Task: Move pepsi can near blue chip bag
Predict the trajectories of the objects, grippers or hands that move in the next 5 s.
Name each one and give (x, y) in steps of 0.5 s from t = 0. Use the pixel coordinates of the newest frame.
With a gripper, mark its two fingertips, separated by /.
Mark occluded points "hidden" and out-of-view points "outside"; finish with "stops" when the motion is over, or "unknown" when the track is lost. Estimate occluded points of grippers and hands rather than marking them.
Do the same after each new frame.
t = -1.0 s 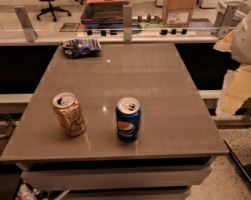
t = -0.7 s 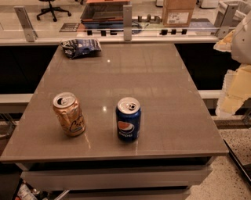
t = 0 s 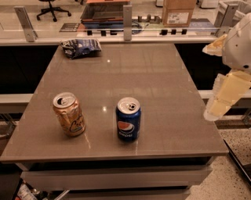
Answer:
blue pepsi can: (128, 120) (128, 120) (128, 120) (128, 120) (128, 120) (128, 120) (128, 120) (127, 121) (126, 120) (126, 120) (129, 100)
white robot gripper with yellow fingers: (203, 50)/(208, 118) (184, 58)/(186, 127) (168, 67)/(168, 134) (156, 75)/(156, 140) (148, 79)/(149, 145) (140, 84)/(143, 150) (132, 91)/(135, 144) (125, 99)/(125, 133) (122, 101)/(121, 128) (122, 100)/(121, 128) (124, 80)/(122, 105)

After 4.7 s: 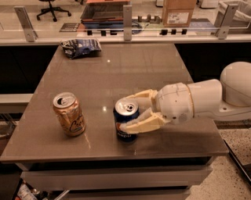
blue pepsi can: (126, 120) (130, 90) (133, 61) (134, 40) (132, 34) (129, 34) (122, 36) (117, 39) (114, 42) (110, 45) (108, 48)
white robot gripper with yellow fingers: (122, 100)/(121, 127) (125, 71)/(122, 94) (129, 41)/(123, 61) (129, 25)/(123, 40) (128, 20)/(122, 34) (125, 20)/(119, 35) (119, 22)/(113, 37) (115, 25)/(108, 39) (111, 29)/(105, 42) (107, 33)/(101, 44) (106, 36)/(99, 47)

